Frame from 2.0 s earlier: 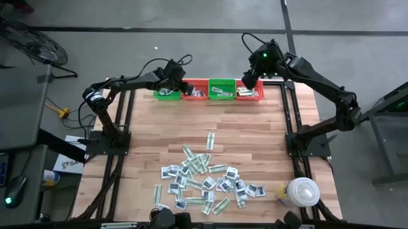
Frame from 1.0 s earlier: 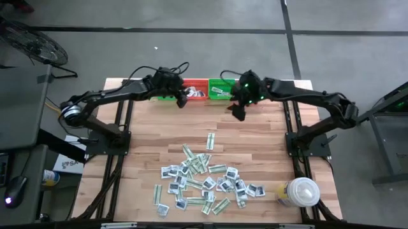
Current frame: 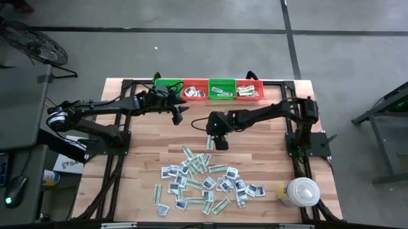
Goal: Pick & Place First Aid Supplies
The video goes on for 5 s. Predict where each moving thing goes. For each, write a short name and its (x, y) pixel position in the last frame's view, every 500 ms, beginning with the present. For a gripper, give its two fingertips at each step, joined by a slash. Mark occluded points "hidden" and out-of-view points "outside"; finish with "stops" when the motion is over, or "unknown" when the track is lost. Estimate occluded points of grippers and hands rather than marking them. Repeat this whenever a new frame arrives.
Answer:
long wrapped bandage: (210, 141) (212, 136) (213, 131) (215, 125) hidden hidden hidden (247, 91) stops
robot's left gripper: (187, 102)/(189, 108) (187, 102)/(189, 108) (187, 102)/(189, 108) (186, 101)/(189, 106) (183, 95)/(185, 101) stops
robot's right gripper: (211, 140)/(210, 131) (212, 141)/(211, 133) (212, 137)/(212, 135) (216, 124)/(216, 124) (232, 102)/(232, 102) (249, 90)/(249, 90) (251, 87)/(251, 87) (252, 87)/(252, 87) (251, 86)/(252, 87) (251, 90)/(255, 90) (250, 87)/(257, 86)

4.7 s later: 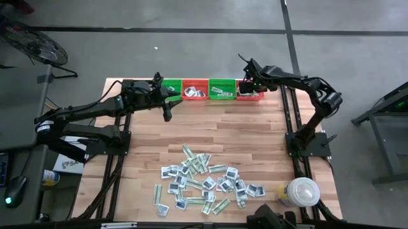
long wrapped bandage: (189, 152) (189, 152) (189, 152) (189, 152) (189, 152) (189, 152) (188, 152) (189, 152) (192, 148) (200, 131) (214, 97)
robot's left gripper: (181, 94)/(183, 100) (179, 103)/(180, 109) (181, 128)/(182, 134) (183, 141)/(184, 146) (183, 145)/(184, 149) (184, 148)/(186, 152) (184, 149)/(185, 151) (185, 149)/(185, 149) (189, 144)/(189, 144) (198, 124)/(198, 124) (211, 88)/(211, 88)
robot's right gripper: (251, 90)/(256, 90) (249, 87)/(255, 86) (241, 86)/(246, 83) (240, 88)/(244, 83) (237, 93)/(241, 88) (237, 95)/(240, 89) (237, 95)/(240, 89) (237, 96)/(240, 90) (237, 97)/(240, 91) (236, 99)/(237, 93) (231, 100)/(231, 93)

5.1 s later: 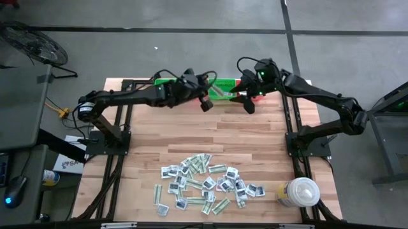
long wrapped bandage: (217, 90) (222, 84) (222, 84) (227, 83) (232, 81) (244, 86) (245, 90) stops
robot's left gripper: (212, 83)/(212, 83) (216, 77)/(216, 77) (216, 78)/(216, 78) (216, 78)/(216, 78) (214, 75)/(217, 81) (200, 69)/(203, 76) (203, 81)/(203, 88) (205, 89)/(204, 96) (203, 91)/(202, 97) (199, 93)/(199, 99) (199, 103)/(198, 109)
robot's right gripper: (229, 100)/(229, 93) (224, 93)/(226, 86) (223, 91)/(224, 86) (223, 88)/(223, 88) (230, 85)/(230, 85) (250, 86)/(250, 86) (249, 92)/(249, 92) (251, 95)/(251, 95) (252, 90)/(254, 86) (247, 84)/(251, 80) (245, 81)/(248, 77)

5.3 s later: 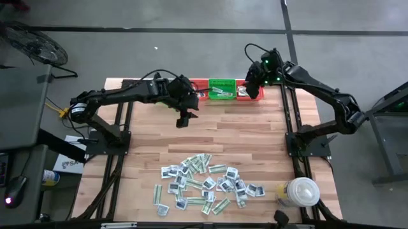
long wrapped bandage: (189, 160) (189, 160) (189, 160) (189, 160) (189, 160) (189, 160) (189, 160) (190, 160) (190, 160) (198, 146) (208, 130)
robot's left gripper: (199, 111)/(198, 117) (198, 125)/(199, 131) (195, 139)/(195, 145) (193, 149)/(192, 154) (195, 153)/(193, 158) (196, 153)/(195, 158) (196, 155)/(195, 160) (196, 156)/(196, 158) (196, 158)/(196, 158) (202, 153)/(202, 153) (211, 130)/(211, 130)
robot's right gripper: (242, 86)/(244, 81) (233, 103)/(234, 98) (231, 109)/(232, 104) stops

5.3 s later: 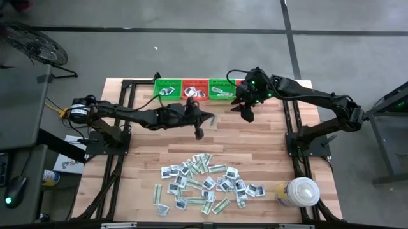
long wrapped bandage: (214, 120) (215, 112) (217, 104) (217, 104) (216, 103) (226, 96) hidden hidden (249, 91) (251, 90) (252, 89)
robot's left gripper: (214, 114)/(214, 114) (215, 99)/(215, 100) (215, 99)/(215, 99) (215, 99)/(215, 99) (215, 99)/(215, 100) (207, 88)/(211, 95) (202, 82)/(204, 89) (197, 76)/(199, 83) (194, 82)/(193, 89) (192, 86)/(190, 93) (191, 89)/(189, 95)
robot's right gripper: (231, 110)/(231, 105) (224, 111)/(223, 105) (217, 110)/(217, 104) (216, 107)/(216, 107) (216, 105)/(216, 105) (226, 99)/(226, 99) (246, 87)/(246, 87) (252, 87)/(252, 87) (253, 90)/(253, 90) (257, 91)/(258, 91) (257, 89)/(259, 84)

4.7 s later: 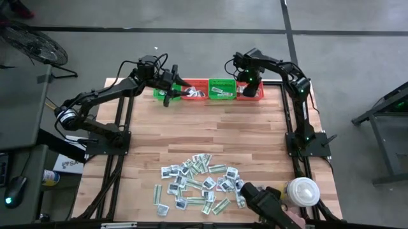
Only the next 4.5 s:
square alcohol wipe packet: (232, 172) (232, 172) (232, 172) (232, 172) (232, 172) (232, 172) (232, 172) (232, 172) (232, 172) (232, 163)
robot's left gripper: (192, 87)/(190, 94) (191, 90)/(189, 96) (188, 96)/(186, 102) (183, 100)/(180, 106) (184, 120)/(181, 126) (177, 123)/(177, 130) (180, 131)/(180, 138) (176, 137)/(177, 144) stops
robot's right gripper: (256, 92)/(257, 90) (254, 83)/(257, 78) (237, 74)/(240, 70) (222, 91)/(224, 86) (208, 117)/(210, 112) (224, 140)/(225, 135) (236, 162)/(238, 157) (234, 170)/(234, 164) (233, 172)/(234, 166) (236, 158)/(238, 153)

